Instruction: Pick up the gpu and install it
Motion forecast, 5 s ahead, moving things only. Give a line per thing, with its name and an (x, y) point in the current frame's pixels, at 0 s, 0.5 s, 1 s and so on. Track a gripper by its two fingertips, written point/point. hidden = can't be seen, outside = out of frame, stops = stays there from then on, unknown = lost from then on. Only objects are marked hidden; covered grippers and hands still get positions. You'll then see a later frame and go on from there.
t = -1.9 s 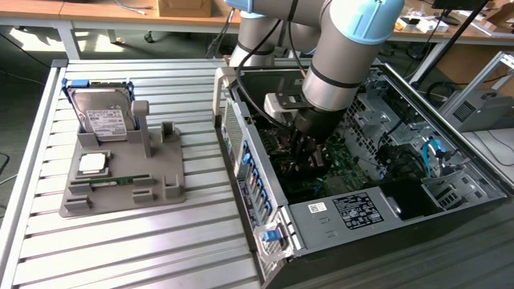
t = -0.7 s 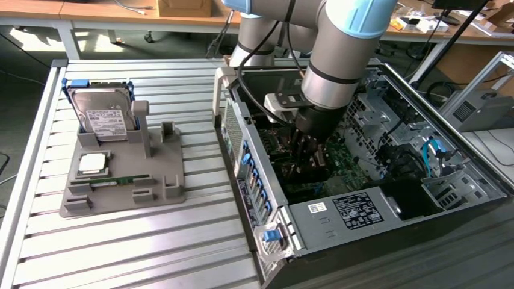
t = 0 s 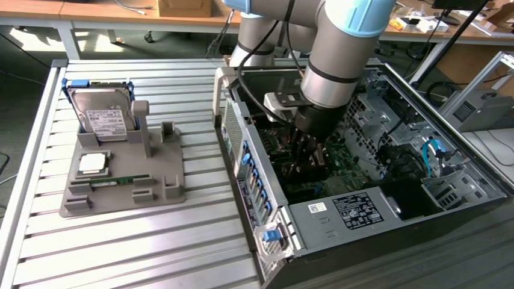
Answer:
black graphics card: (301, 177) (301, 176) (301, 176) (301, 175) (302, 175) (303, 174) (304, 173) (305, 172) (306, 171) stops
gripper: (292, 170)/(295, 177) (291, 170)/(295, 177) (292, 169)/(295, 176) (293, 169)/(296, 176) (293, 169)/(297, 176) (293, 169)/(297, 176) (294, 168)/(298, 175) (296, 168)/(300, 175) (297, 167)/(301, 174) (298, 165)/(302, 172) (301, 165)/(305, 171)

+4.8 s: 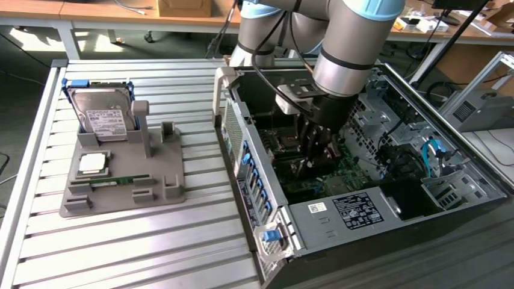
black graphics card: (309, 169) (309, 168) (309, 167) (309, 166) (307, 164) (305, 162) (304, 160) (304, 160) (304, 162) stops
gripper: (299, 165)/(304, 172) (301, 164)/(305, 171) (301, 162)/(305, 169) (301, 162)/(306, 168) (300, 159)/(304, 166) (299, 157)/(303, 164) (296, 151)/(300, 158) (297, 152)/(300, 159) (299, 155)/(301, 162) stops

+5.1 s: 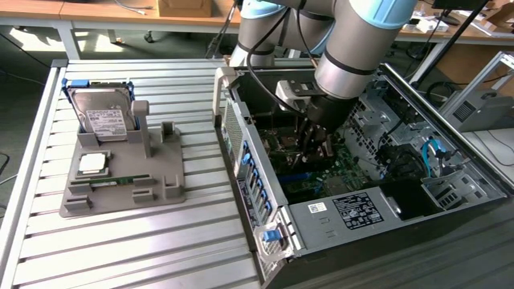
gripper: (298, 158)/(301, 165) (296, 159)/(299, 166) (293, 160)/(296, 167) (292, 161)/(294, 168) (291, 161)/(294, 168) (291, 162)/(294, 169) stops

